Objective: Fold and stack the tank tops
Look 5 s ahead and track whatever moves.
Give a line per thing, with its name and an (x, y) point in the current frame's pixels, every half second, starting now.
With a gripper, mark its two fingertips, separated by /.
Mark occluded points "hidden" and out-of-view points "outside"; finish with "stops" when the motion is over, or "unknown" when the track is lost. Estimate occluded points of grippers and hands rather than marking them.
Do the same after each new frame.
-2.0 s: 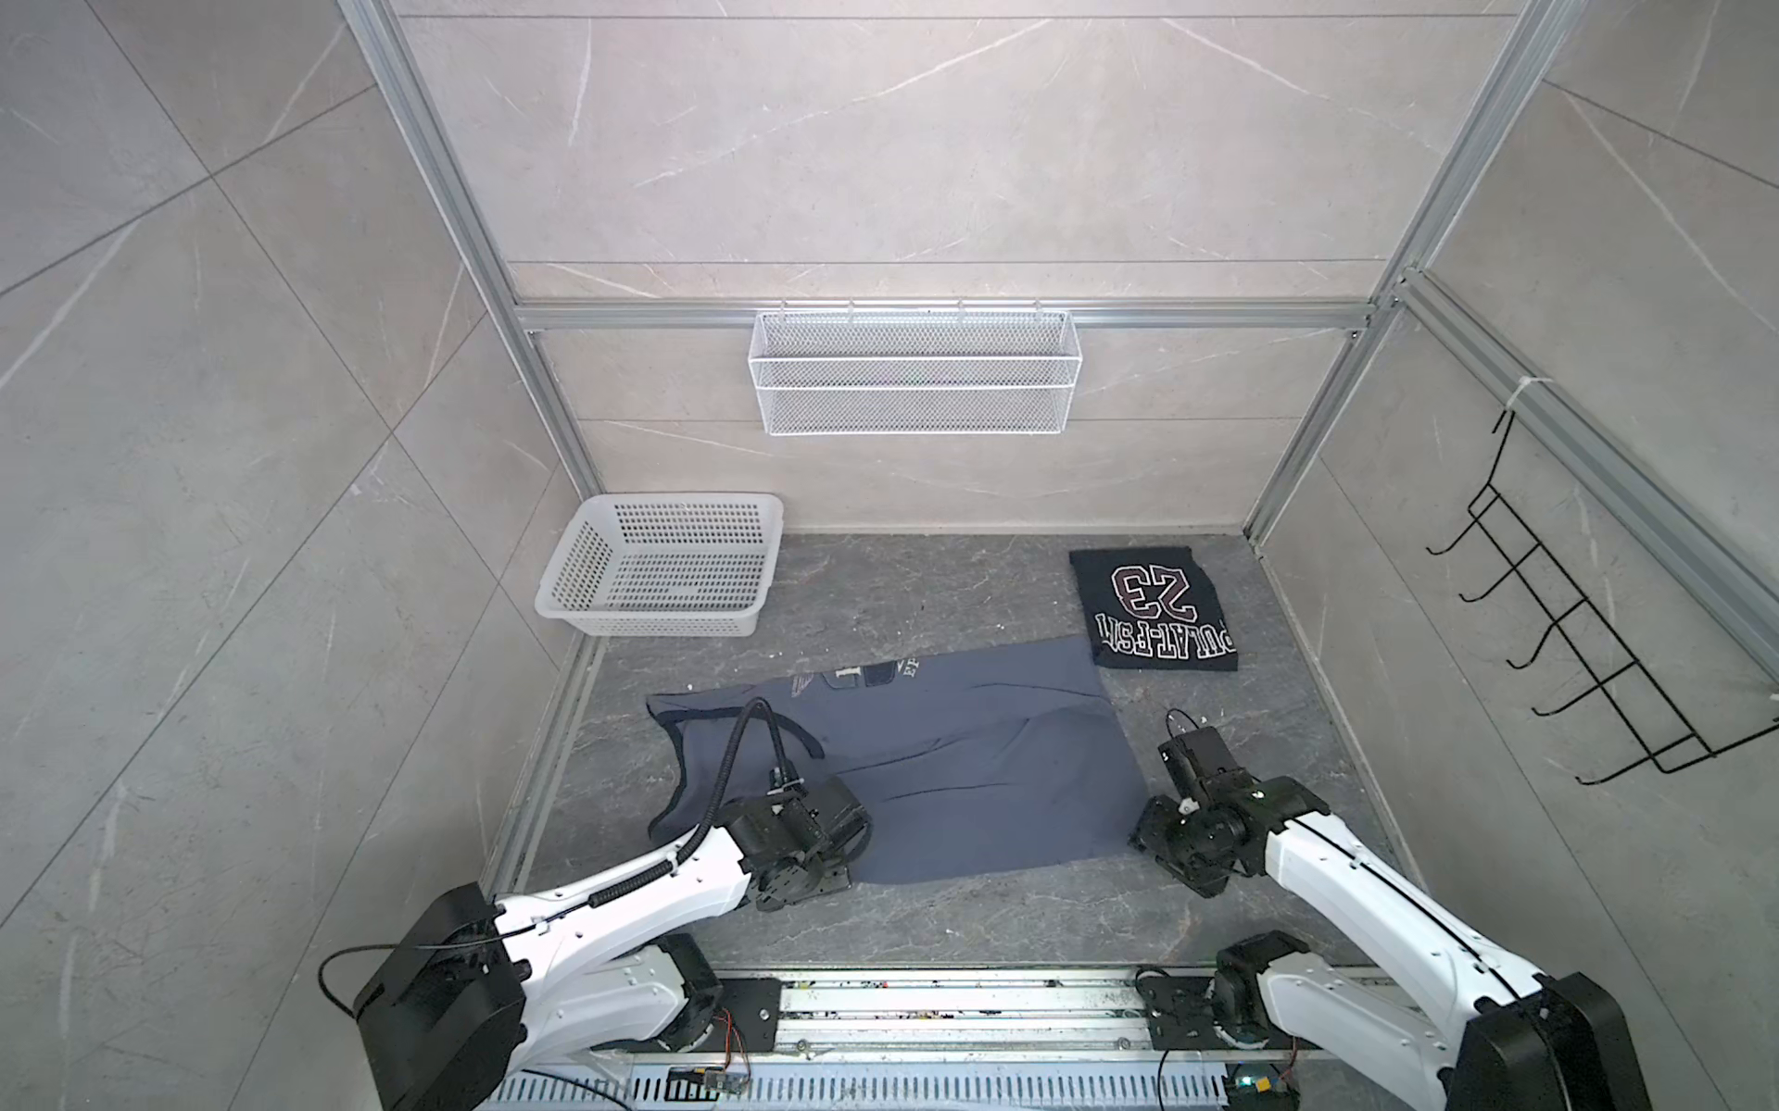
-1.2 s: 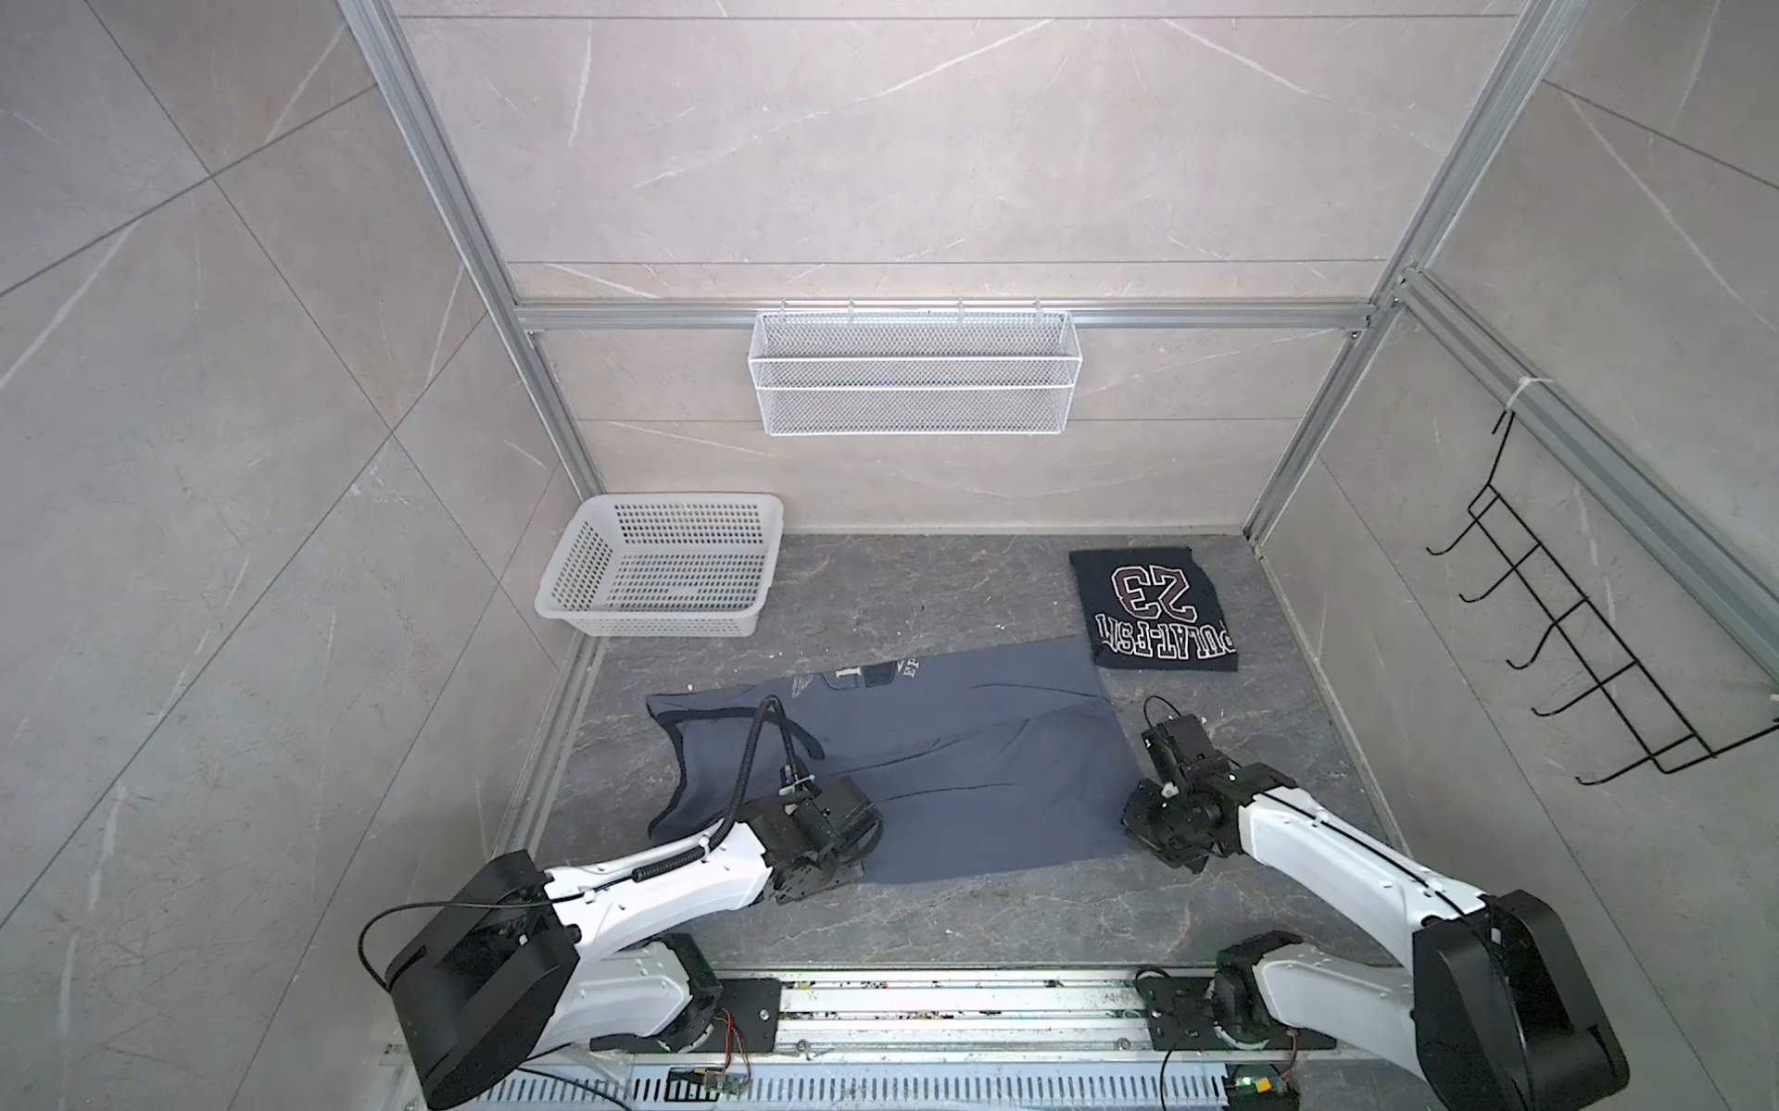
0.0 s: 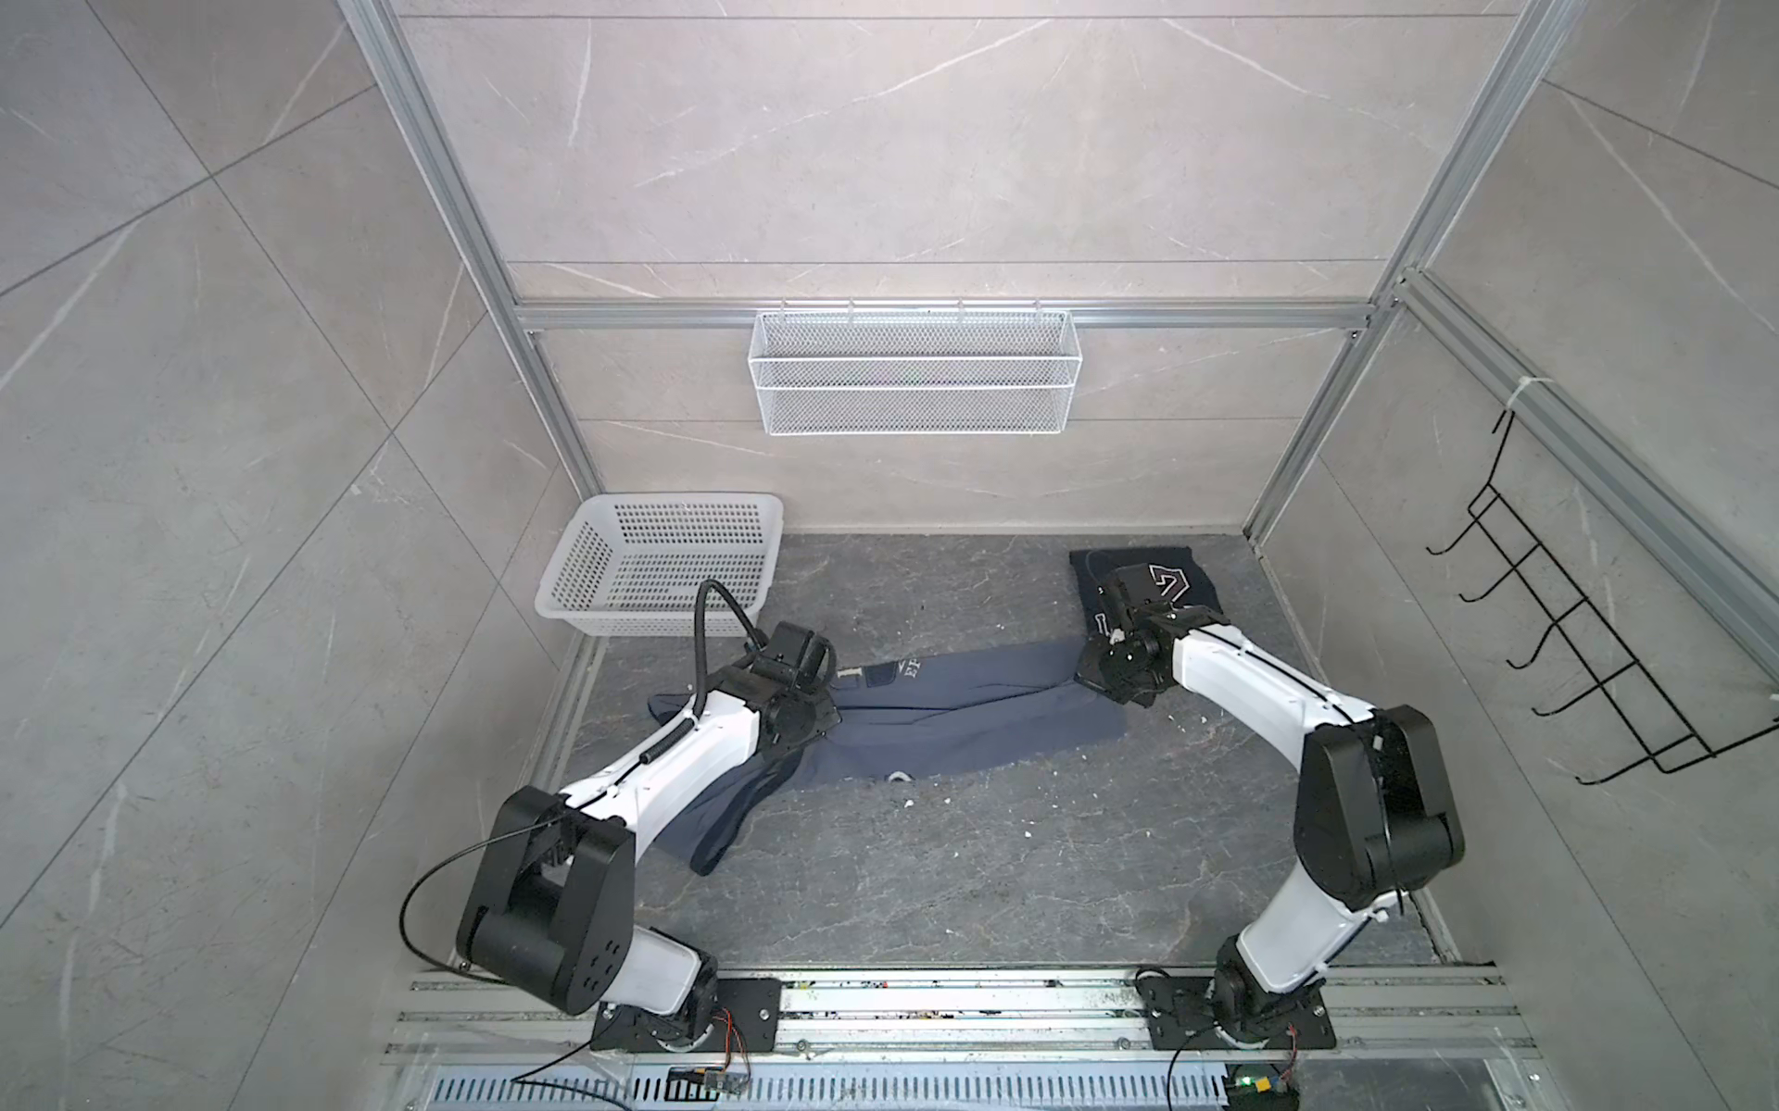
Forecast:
left gripper: (820, 719)/(828, 725) (812, 701)/(820, 707) (873, 725)/(895, 742) (859, 719)/(881, 728) (826, 680)/(848, 686) (748, 805)/(775, 817) (711, 852)/(723, 858) (698, 819)/(710, 825) (659, 766)/(670, 771) (643, 767)/(654, 773) (657, 774)/(678, 780)
right gripper: (1084, 669)/(1078, 678) (1087, 656)/(1081, 665) (1051, 692)/(1045, 714) (1031, 672)/(1026, 692) (1045, 650)/(1040, 669) (1062, 711)/(1056, 736) (1059, 714)/(1054, 736) (1062, 719)/(1056, 739) (1072, 729)/(1069, 739) (1088, 725)/(1085, 734) (1094, 717)/(1091, 725)

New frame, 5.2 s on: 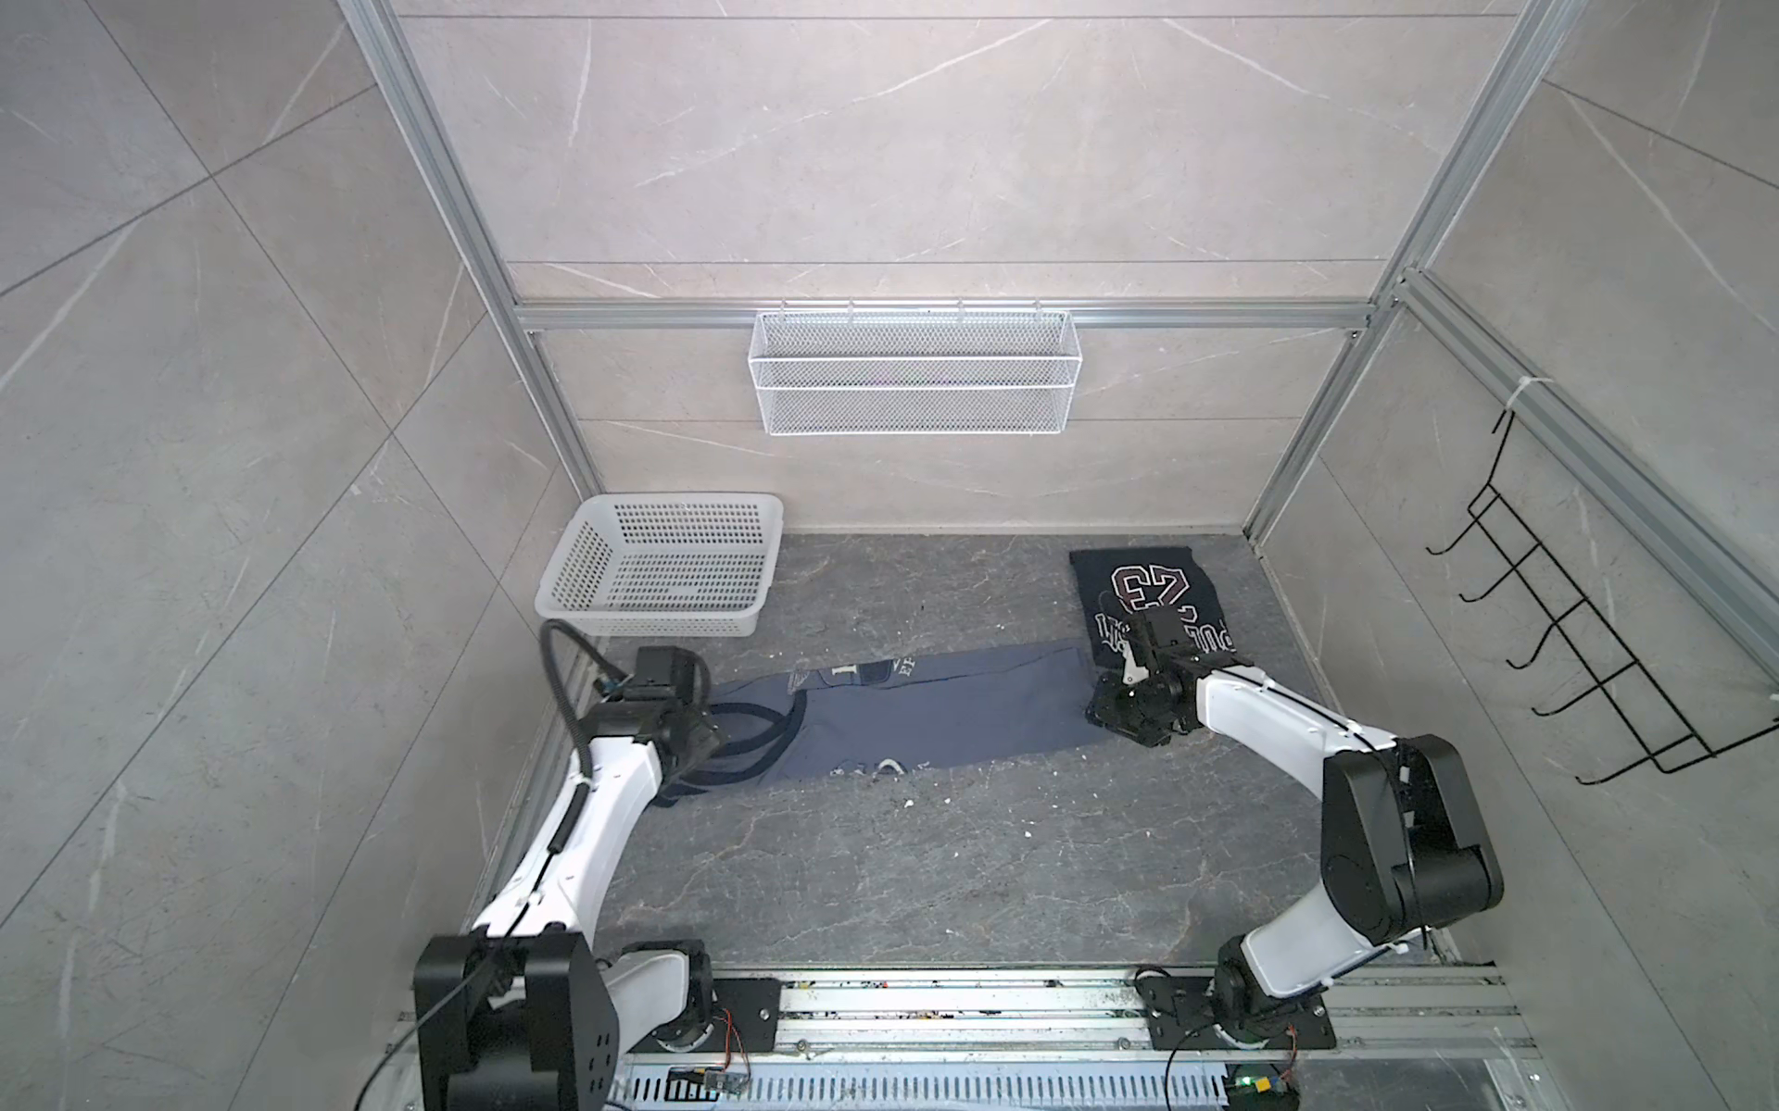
blue-gray printed tank top: (884, 717) (884, 717) (884, 717) (884, 717) (878, 719) (876, 719) (876, 719) (926, 723) (996, 742) (1020, 751) (1020, 749)
left gripper: (670, 778)/(698, 783) (717, 778)/(742, 786) (692, 780)/(712, 789) (675, 780)/(689, 786) (664, 778)/(676, 784) (640, 773)/(663, 778) (767, 746)/(786, 753) (906, 729)/(915, 737) (957, 731)/(965, 739) (935, 709)/(944, 717) (877, 668)/(888, 675)
right gripper: (1095, 714)/(1092, 722) (1095, 722)/(1092, 730) (1095, 722)/(1092, 730) (1095, 722)/(1092, 730) (1099, 724)/(1094, 734) (1067, 693)/(1062, 713) (1032, 680)/(1026, 697) (1073, 719)/(1067, 730) (1136, 748)/(1129, 763) (1142, 765)/(1135, 780) (1119, 786)/(1113, 799)

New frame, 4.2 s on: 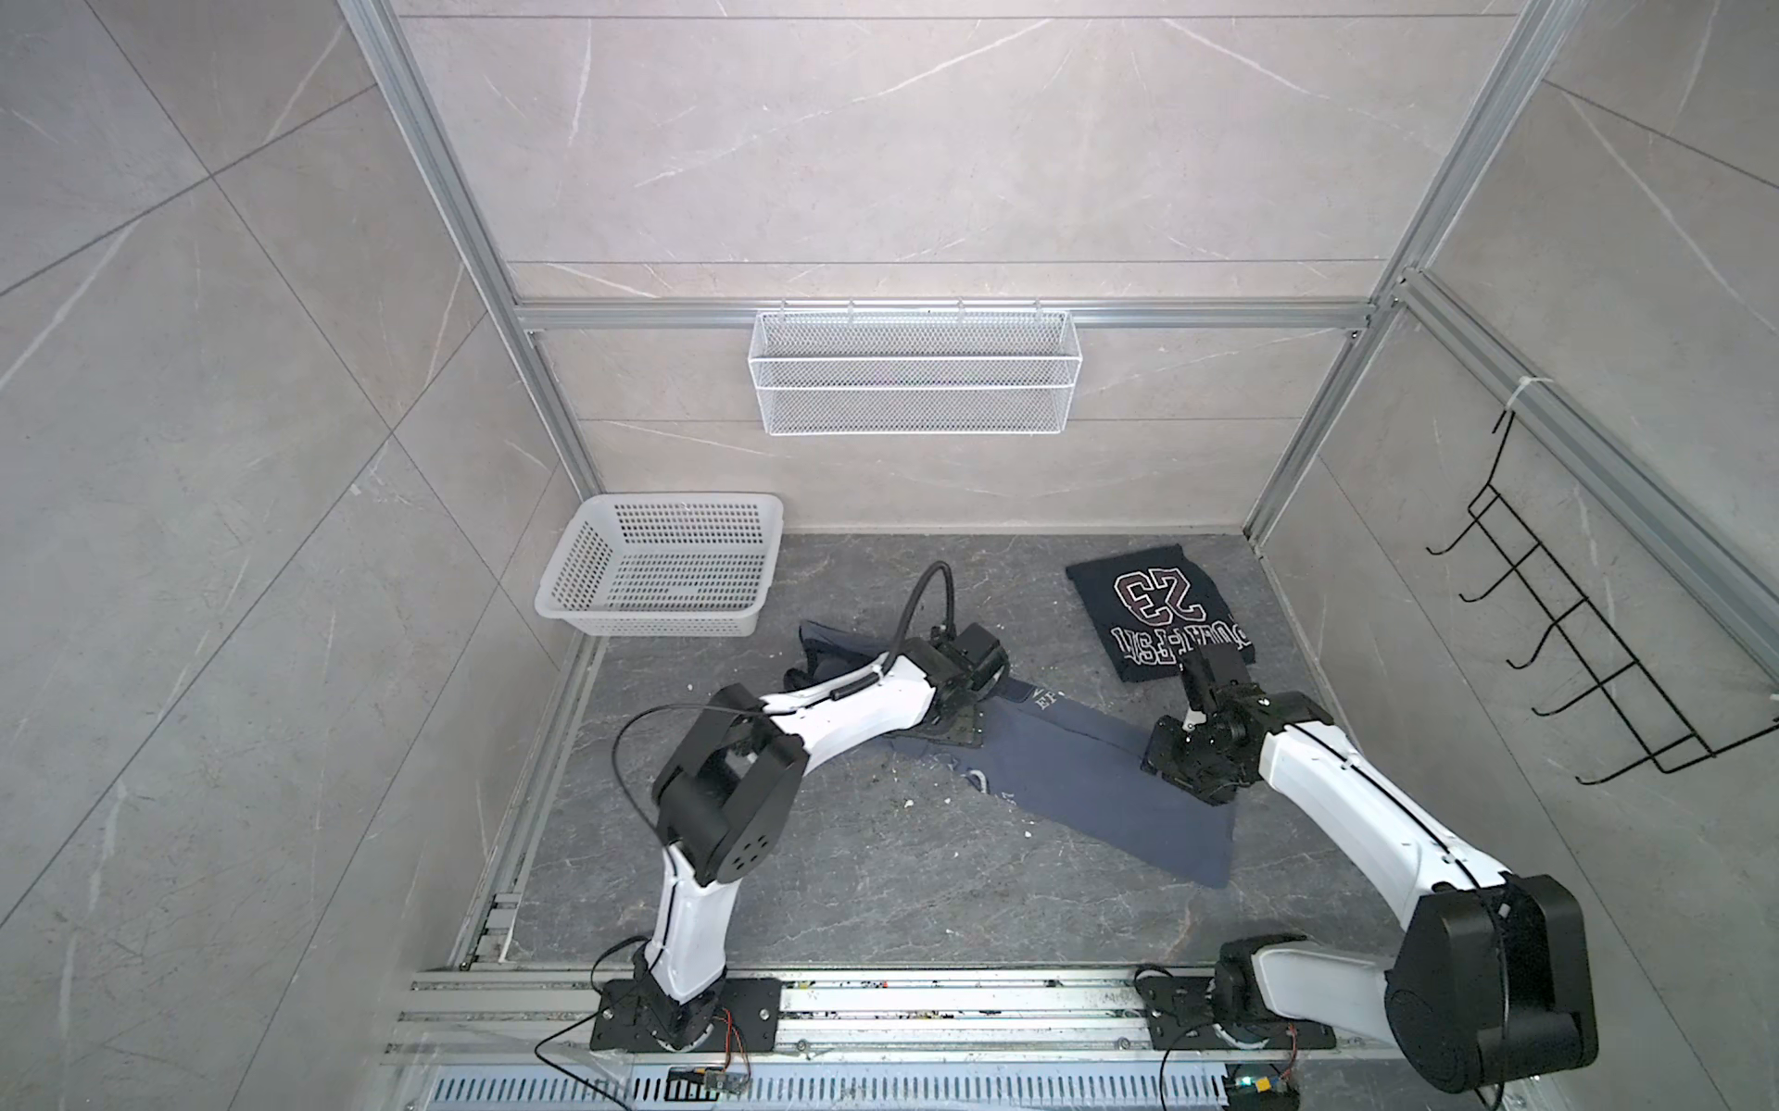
blue-gray printed tank top: (1020, 753) (1020, 750) (1020, 748) (1006, 742) (1006, 742) (1005, 744) (1002, 748) (973, 750) (973, 750) (962, 747) (948, 747)
left gripper: (970, 733)/(978, 742) (912, 693)/(922, 700) (854, 652)/(865, 658) (832, 607)/(844, 613) (846, 592)/(867, 597) (879, 600)/(900, 606) (908, 624)/(922, 629) (912, 611)/(923, 617) (923, 611)/(945, 619) (962, 647)/(973, 653) (958, 628)/(974, 634)
right gripper: (1156, 753)/(1148, 769) (1133, 774)/(1126, 788) (1110, 794)/(1104, 806) (1087, 813)/(1081, 824) (1107, 793)/(1100, 809) (1102, 793)/(1094, 810) (1071, 818)/(1065, 830) (990, 872)/(987, 886) (1031, 825)/(1028, 847) (1009, 867)/(1006, 880) (979, 876)/(977, 894)

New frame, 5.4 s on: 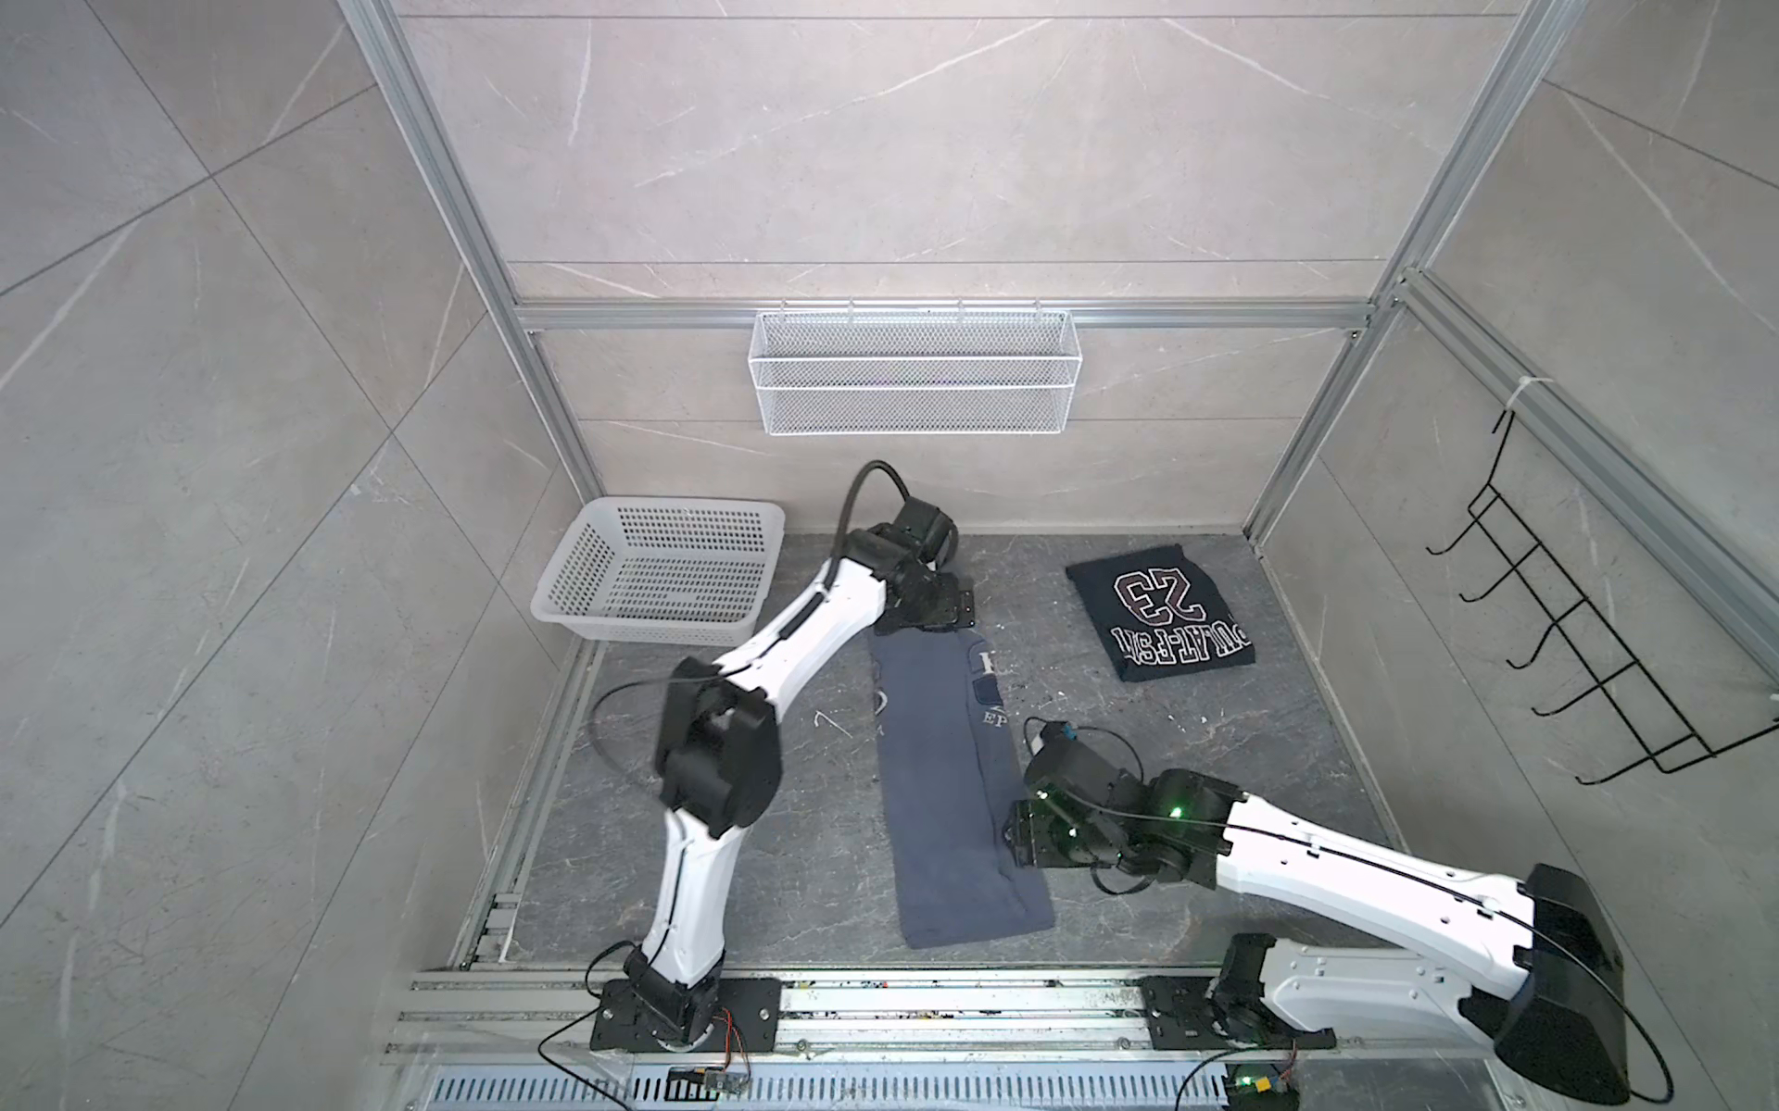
blue-gray printed tank top: (948, 747) (948, 747) (948, 748) (948, 754) (941, 724) (933, 677) (929, 659) stops
left gripper: (945, 617)/(970, 625) (903, 805)/(916, 831) (903, 909)/(908, 936) (915, 925)/(918, 938) (897, 874)/(900, 885) (894, 703)/(899, 712) (891, 643)/(897, 652) (887, 657)/(894, 669) (883, 697)/(892, 715) (879, 736)/(890, 760) (882, 748)/(891, 766)
right gripper: (1015, 828)/(1012, 855) (1032, 848)/(1022, 875) (1041, 868)/(1027, 894) (1035, 904)/(1031, 917) (1023, 855)/(1020, 864) (996, 699)/(993, 708) (977, 642)/(974, 650) (979, 655)/(974, 667) (994, 697)/(985, 713) (1009, 739)/(996, 760) (1000, 748)/(989, 764)

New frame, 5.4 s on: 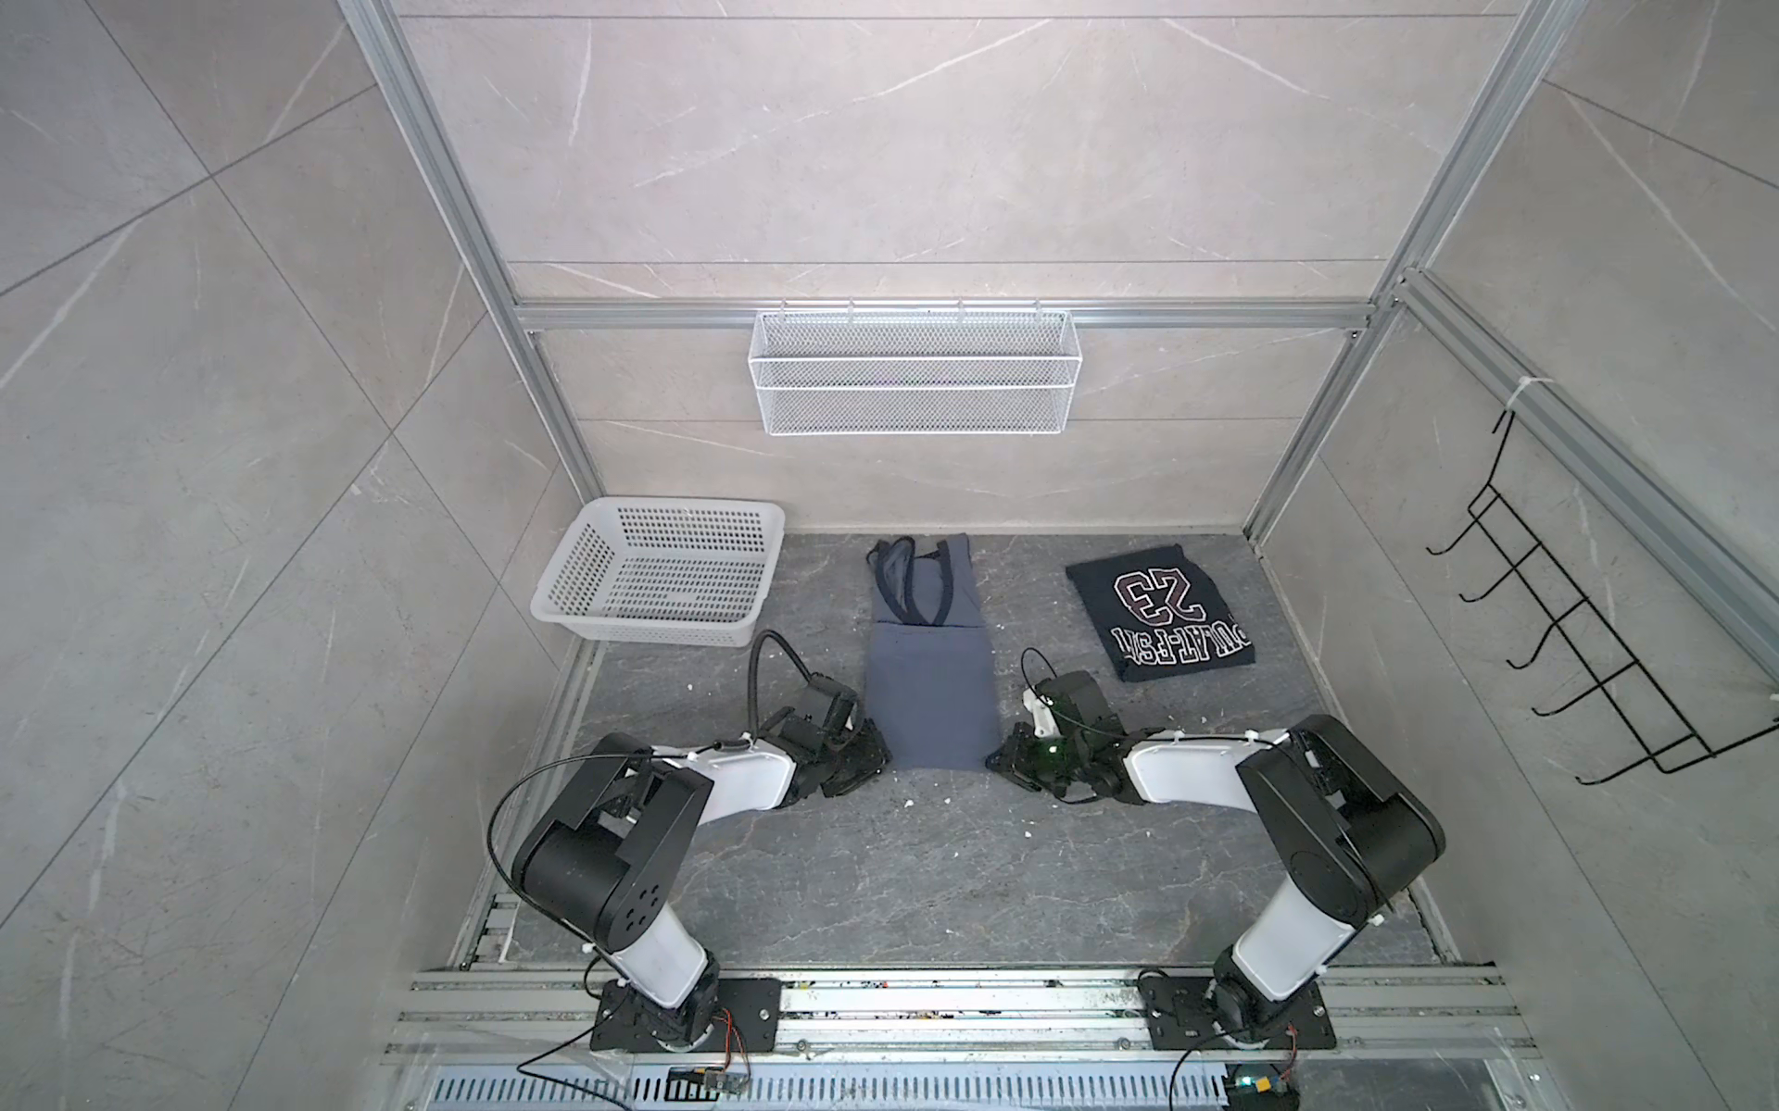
blue-gray printed tank top: (928, 658) (931, 672) (931, 692) (937, 700) (931, 678) (928, 678) (928, 678) (938, 674) (984, 655) (1030, 637) (1077, 626)
left gripper: (884, 755)/(889, 764) (892, 769)/(898, 778) (898, 761)/(903, 769) (878, 661)/(884, 669) (870, 617)/(876, 625) (851, 564)/(867, 589) (872, 647)/(878, 672) (891, 667)/(896, 678) (938, 654)/(944, 664) (986, 641)/(991, 650) (1034, 633)/(1040, 642)
right gripper: (992, 755)/(987, 764) (1004, 764)/(998, 772) (1012, 733)/(1009, 742) (984, 650)/(981, 658) (967, 614)/(965, 622) (976, 572)/(959, 600) (988, 645)/(976, 667) (979, 667)/(973, 678) (1022, 655)/(1017, 665) (1064, 644)/(1061, 652) (1106, 632)/(1104, 641)

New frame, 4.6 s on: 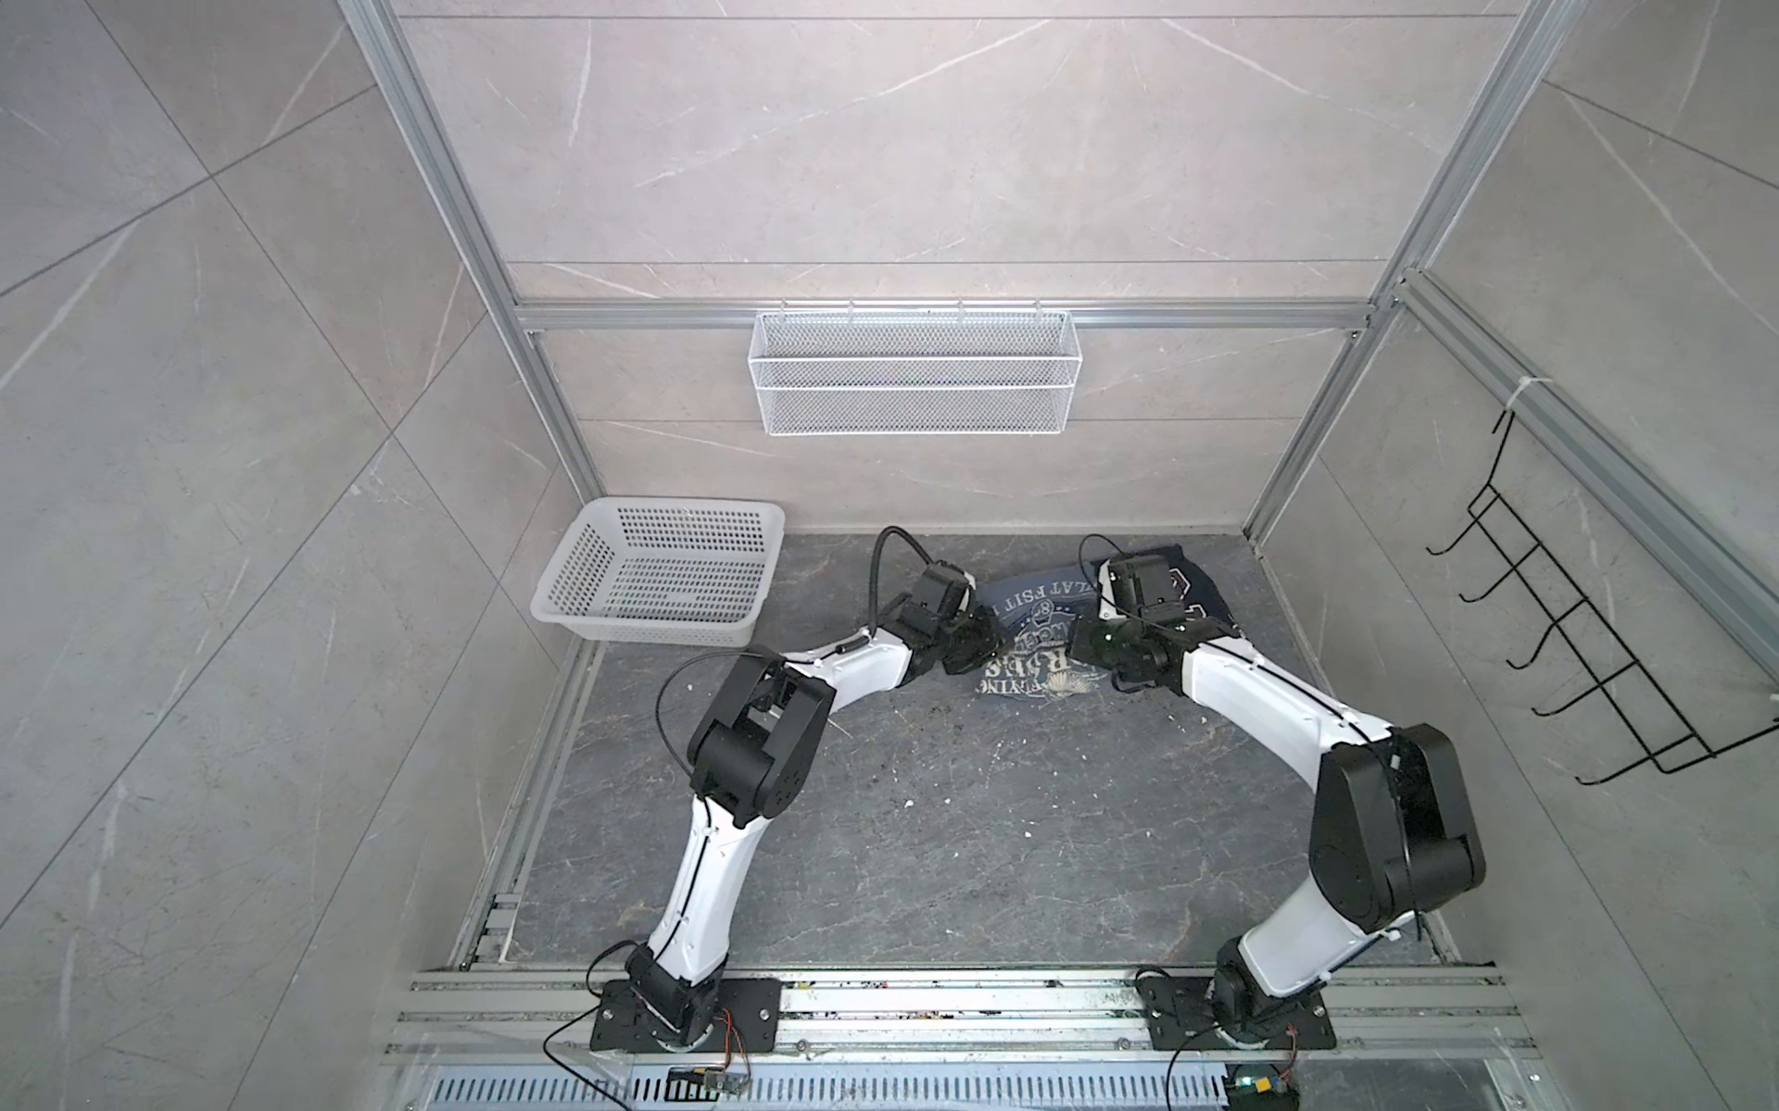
blue-gray printed tank top: (1040, 633) (1086, 624) (1064, 691) (1048, 725) (1049, 722) (1060, 708) (1090, 683) (1121, 631) (1147, 618) (1140, 628) (1134, 636)
left gripper: (995, 639)/(1001, 647) (1044, 632)/(1049, 640) (1016, 682)/(1018, 702) (988, 672)/(993, 697) (992, 655)/(1000, 672) (1010, 657)/(1016, 665) (1031, 636)/(1037, 644) (1069, 585)/(1074, 593) (1094, 577)/(1100, 586) (1083, 592)/(1090, 604) (1073, 605)/(1081, 619)
right gripper: (1073, 642)/(1070, 650) (1115, 630)/(1112, 638) (1104, 685)/(1096, 701) (1090, 685)/(1076, 708) (1078, 669)/(1067, 689) (1084, 658)/(1079, 667) (1117, 625)/(1115, 633) (1154, 600)/(1151, 608) (1174, 584)/(1171, 593) (1165, 590)/(1159, 603) (1156, 594)/(1148, 611)

